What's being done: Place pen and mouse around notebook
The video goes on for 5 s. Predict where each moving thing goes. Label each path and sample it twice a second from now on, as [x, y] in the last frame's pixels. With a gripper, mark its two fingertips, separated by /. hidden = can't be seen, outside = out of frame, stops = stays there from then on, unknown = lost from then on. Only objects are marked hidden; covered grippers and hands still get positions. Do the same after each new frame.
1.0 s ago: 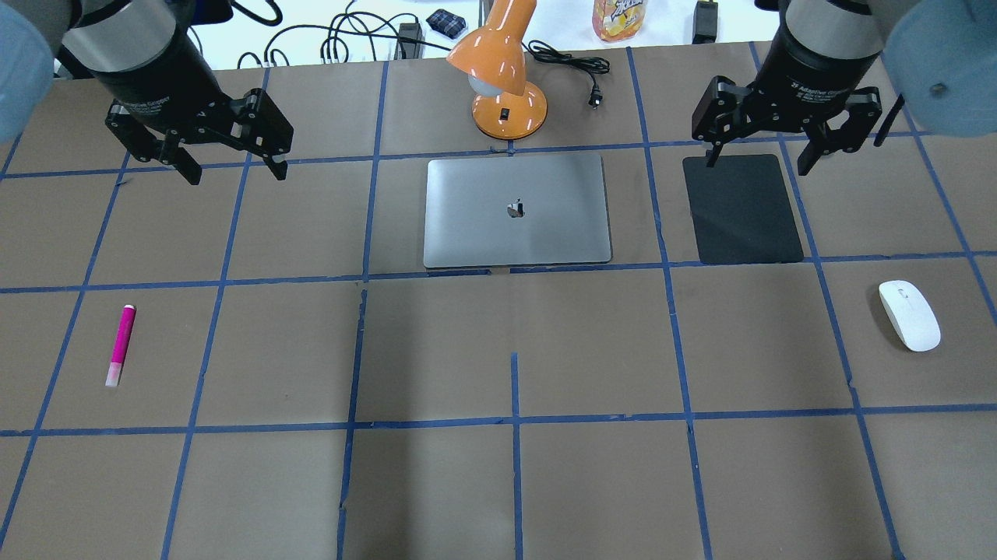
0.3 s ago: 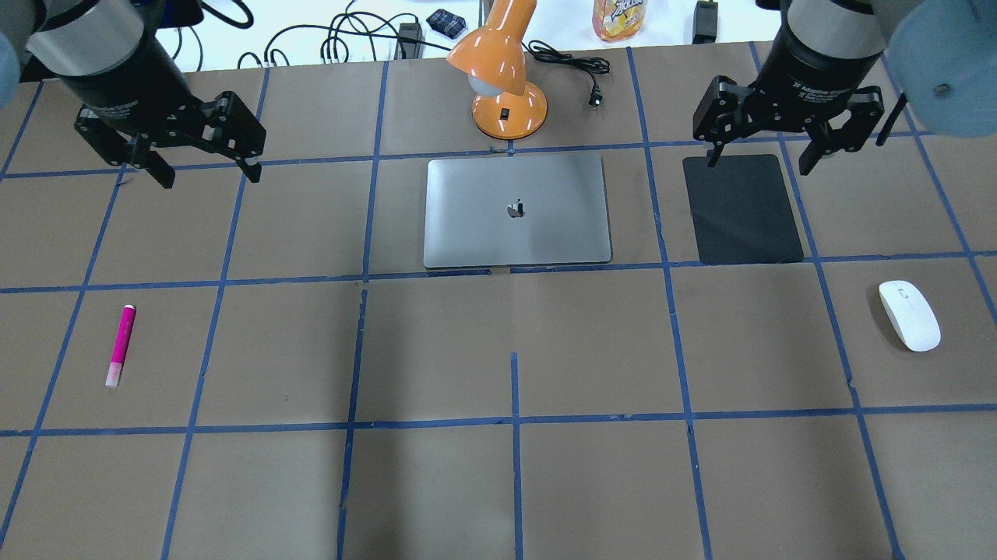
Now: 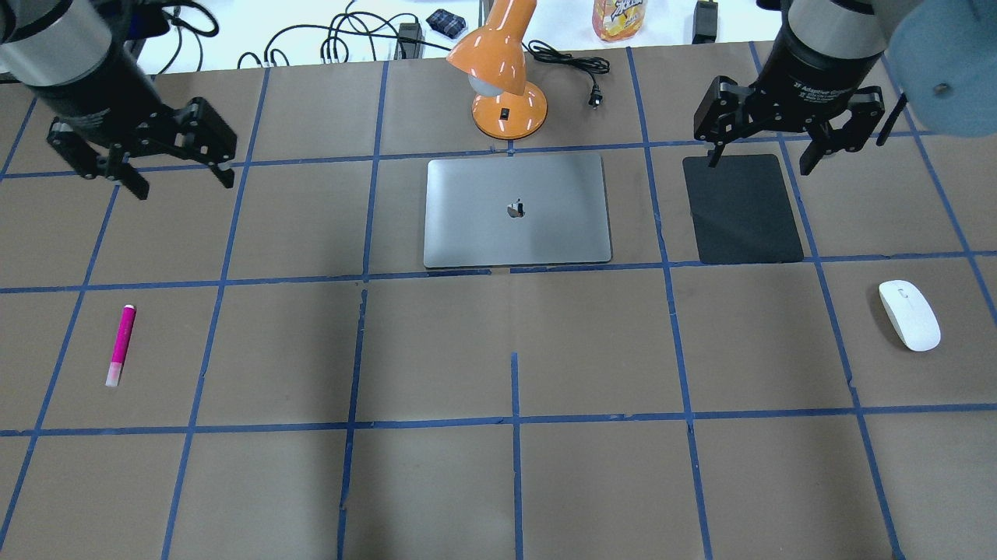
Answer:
pink pen: [120, 345] [120, 345] [121, 345] [122, 345] [123, 345] [165, 339] [212, 331] [298, 331] [386, 333] [436, 331] [487, 330]
white computer mouse: [910, 314] [910, 314] [910, 314] [910, 314] [910, 314] [912, 311] [915, 308] [900, 272] [868, 234] [818, 224] [769, 214]
robot's left gripper: [105, 227]/[179, 208] [66, 310]/[124, 294] [67, 332]/[120, 319] [96, 337]/[134, 325] [115, 334]/[129, 331] [121, 330]/[131, 327] [178, 314]/[188, 310] [303, 321]/[312, 314] [436, 326]/[441, 317] [491, 320]/[491, 311] [495, 341]/[495, 324]
robot's right gripper: [719, 160]/[803, 168] [771, 140]/[859, 154] [869, 169]/[951, 178] [895, 275]/[959, 269] [878, 308]/[929, 295] [879, 311]/[927, 298] [889, 315]/[923, 306] [885, 252]/[924, 250] [777, 203]/[813, 205] [743, 187]/[779, 190] [735, 198]/[769, 201]

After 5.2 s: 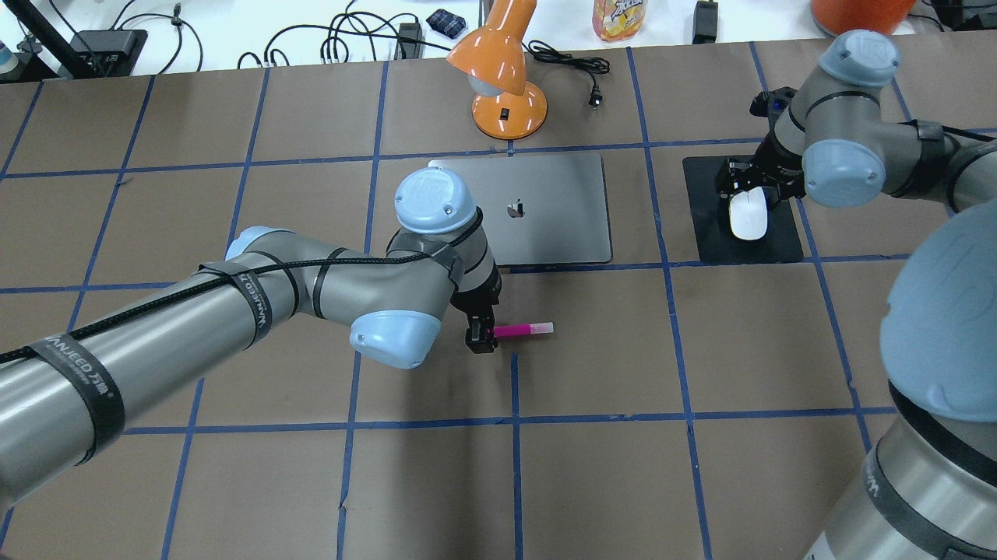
robot's left gripper: [490, 343]/[491, 308] [427, 318]/[447, 267] [309, 270]/[359, 226] [221, 222]/[298, 203] [213, 192]/[293, 183] [216, 183]/[294, 176] [210, 180]/[289, 174] [206, 182]/[287, 175] stops
robot's right gripper: [728, 201]/[767, 203] [713, 170]/[768, 171] [698, 165]/[767, 170] [696, 198]/[776, 204] [706, 209]/[791, 212] [704, 198]/[789, 203] stops

